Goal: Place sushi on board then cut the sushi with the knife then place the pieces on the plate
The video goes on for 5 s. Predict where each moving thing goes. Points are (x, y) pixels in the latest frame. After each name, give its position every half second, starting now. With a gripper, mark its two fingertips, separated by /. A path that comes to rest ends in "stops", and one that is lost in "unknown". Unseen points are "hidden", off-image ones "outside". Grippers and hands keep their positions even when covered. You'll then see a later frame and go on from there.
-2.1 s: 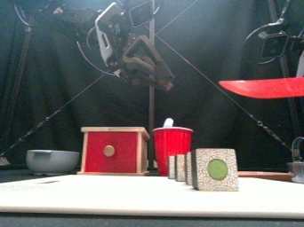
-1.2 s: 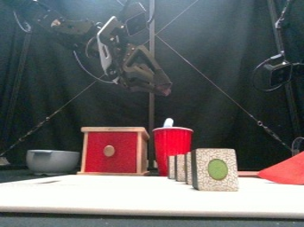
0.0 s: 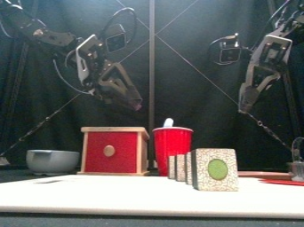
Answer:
sushi block with red dot: (181, 167) (181, 167) (181, 167) (181, 167) (181, 165) (187, 159) (202, 156) (216, 154) hidden hidden hidden
robot's left gripper: (132, 100)/(132, 89) (123, 104)/(122, 93) (118, 110)/(118, 101) (116, 112)/(116, 103) (113, 116)/(112, 107) stops
robot's right gripper: (247, 93)/(241, 107) (223, 101)/(218, 115) (202, 113)/(197, 125) (187, 132)/(182, 140) (182, 150)/(178, 155) (183, 128)/(180, 134) (205, 112)/(203, 119) (216, 140)/(218, 144) (217, 148)/(219, 153) (207, 116)/(205, 127) (200, 112)/(193, 129)

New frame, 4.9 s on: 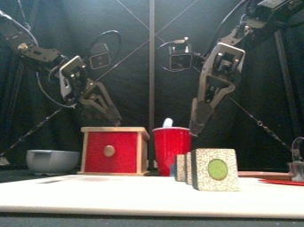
sushi block with green dot: (190, 168) (192, 154) (194, 140) (199, 130) (216, 139) (231, 156) (236, 166) stops
robot's right gripper: (200, 109)/(195, 125) (197, 133)/(190, 146) (191, 149)/(187, 156) (199, 111)/(198, 121) (215, 126)/(218, 132) (227, 146)/(231, 151) (231, 150)/(237, 156) (214, 102)/(215, 115) (214, 95)/(209, 112) (207, 112)/(200, 128) (206, 139)/(200, 150)

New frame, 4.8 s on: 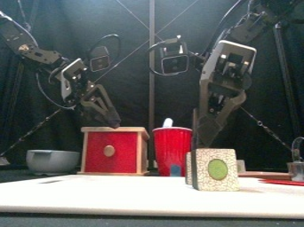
sushi block with red dot: (203, 168) (201, 167) (229, 156) (251, 154) (259, 163) (263, 168) stops
sushi block with green dot: (215, 170) (215, 170) (215, 170) (215, 170) (215, 170) (215, 170) (215, 170) (215, 168) (214, 160) (214, 152) (223, 131)
robot's right gripper: (204, 125)/(198, 140) (204, 146)/(200, 153) (219, 121)/(219, 128) (252, 145)/(255, 148) (256, 152)/(259, 154) (244, 139)/(250, 144) (218, 88)/(213, 103) (222, 97)/(209, 118) (213, 116)/(199, 135) (214, 146)/(205, 153) (218, 113)/(216, 120)

